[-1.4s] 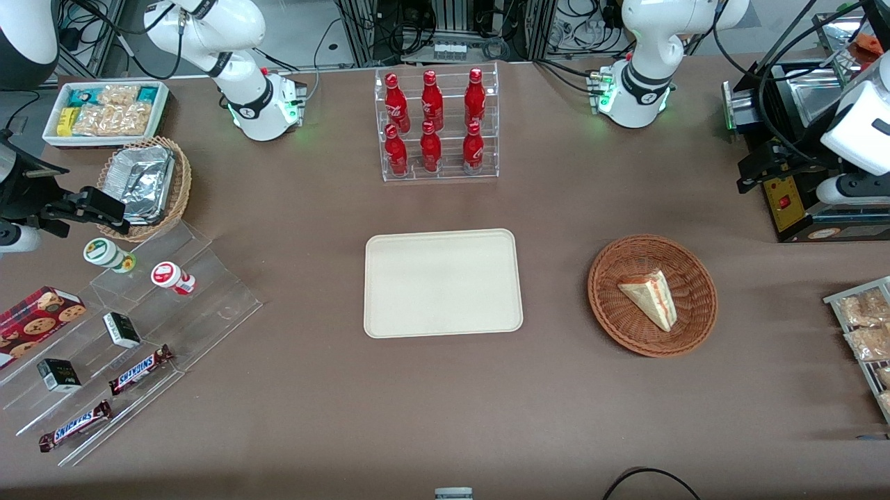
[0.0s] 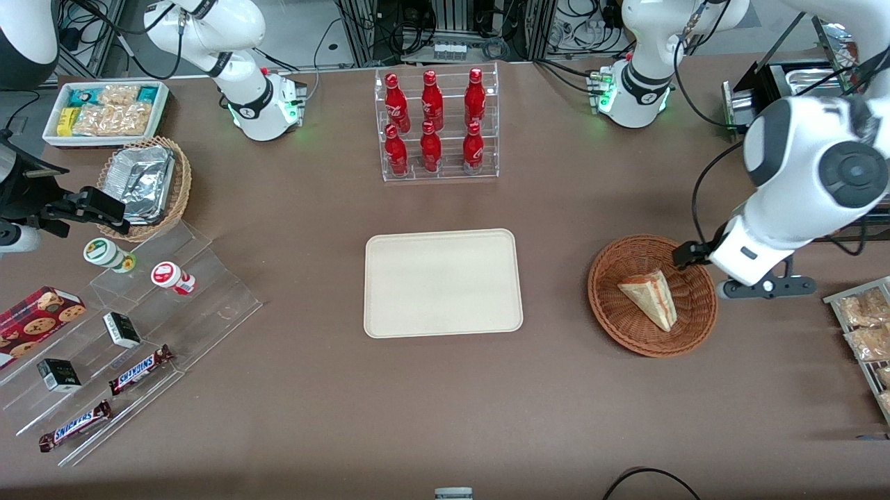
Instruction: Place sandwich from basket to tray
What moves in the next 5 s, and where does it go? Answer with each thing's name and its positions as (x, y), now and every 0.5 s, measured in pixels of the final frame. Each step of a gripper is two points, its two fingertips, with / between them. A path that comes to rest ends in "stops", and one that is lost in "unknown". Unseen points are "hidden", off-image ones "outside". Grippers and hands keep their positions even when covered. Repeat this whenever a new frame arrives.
triangular sandwich: (651, 297) (651, 297) (651, 297) (651, 297) (650, 294) (650, 291) (633, 288) (550, 281) (484, 278) (440, 277) (438, 278)
gripper: (681, 266)/(730, 262) (659, 289)/(697, 275) (647, 296)/(678, 276) (641, 298)/(670, 278) (641, 294)/(664, 279) (650, 293)/(657, 288) (638, 272)/(644, 269) (543, 258)/(550, 257) (468, 253)/(474, 252) (438, 261)/(444, 261) (437, 263)/(443, 263)

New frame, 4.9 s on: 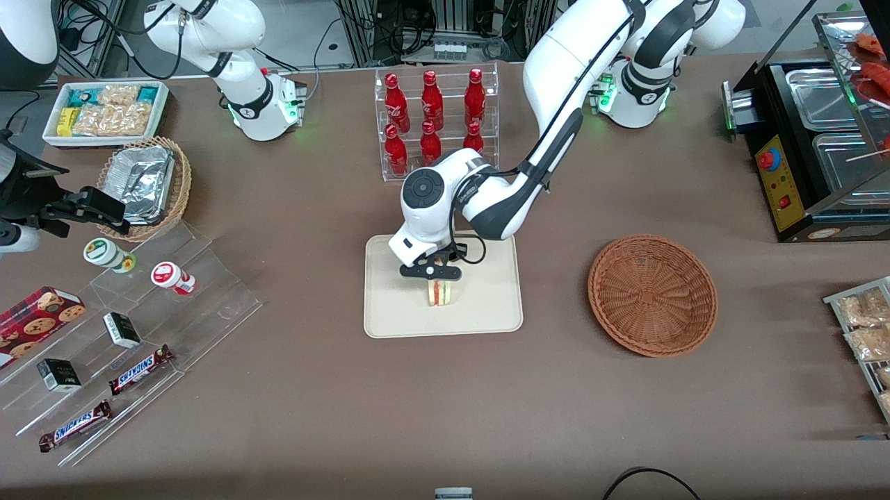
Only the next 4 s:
gripper: (437, 262)/(443, 263) (432, 264)/(446, 264) (419, 263)/(459, 258) (498, 269)/(543, 254) (611, 243)/(663, 229) (709, 193)/(767, 189) (736, 188)/(795, 187) (738, 200)/(798, 201) unknown

